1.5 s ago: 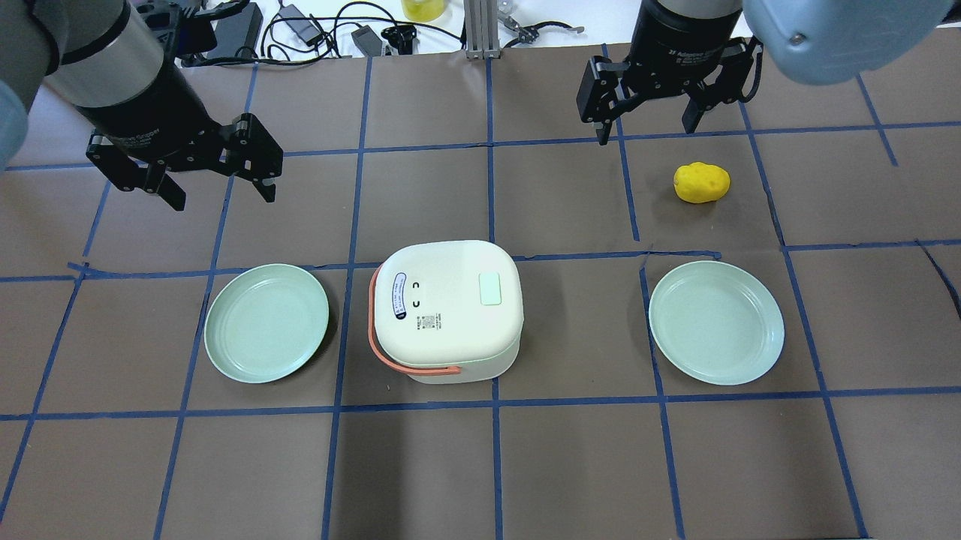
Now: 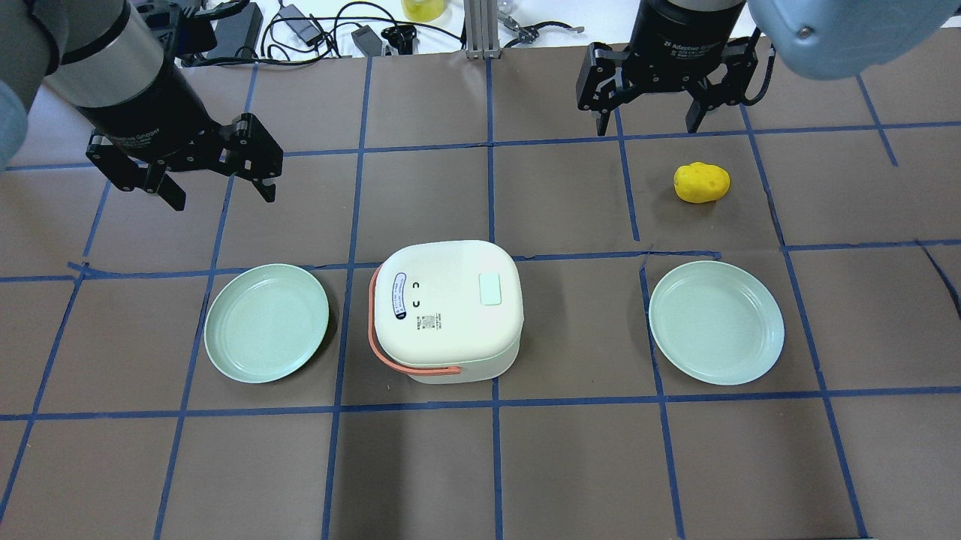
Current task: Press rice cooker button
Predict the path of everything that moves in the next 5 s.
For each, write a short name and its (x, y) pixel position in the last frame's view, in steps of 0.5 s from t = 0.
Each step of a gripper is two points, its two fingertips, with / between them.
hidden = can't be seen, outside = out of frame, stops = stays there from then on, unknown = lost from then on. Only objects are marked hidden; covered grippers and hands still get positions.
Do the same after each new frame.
robot's right gripper: (605, 127)/(687, 126) (596, 139)/(677, 138) (564, 170)/(610, 174) (526, 218)/(527, 218) (509, 244)/(509, 244) (504, 272)/(505, 272) (498, 278)/(498, 278) (493, 280)/(493, 280) (493, 284)/(494, 284) (502, 249)/(519, 248) (540, 174)/(612, 162)

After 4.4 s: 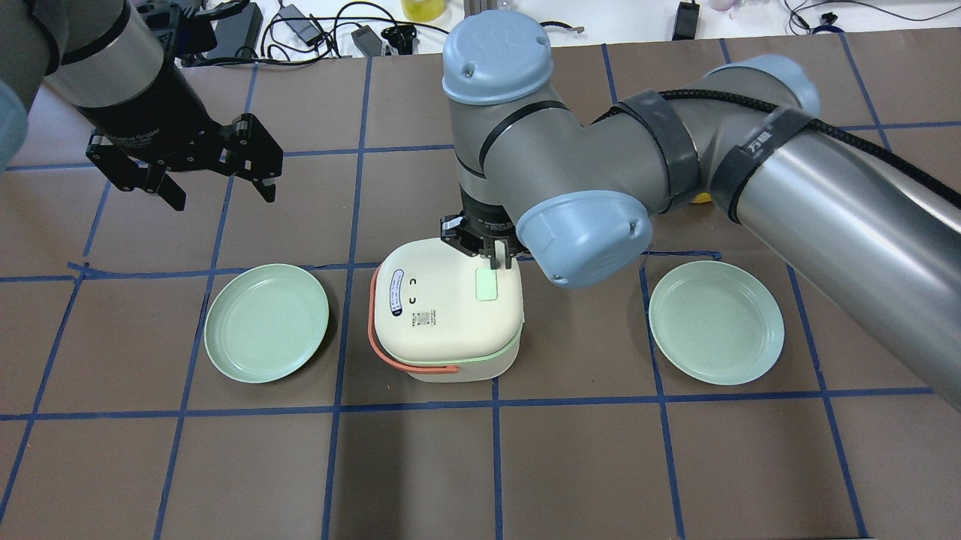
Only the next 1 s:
robot's right gripper: (500, 262)/(505, 262) (528, 190)/(591, 181) (595, 119)/(675, 108)

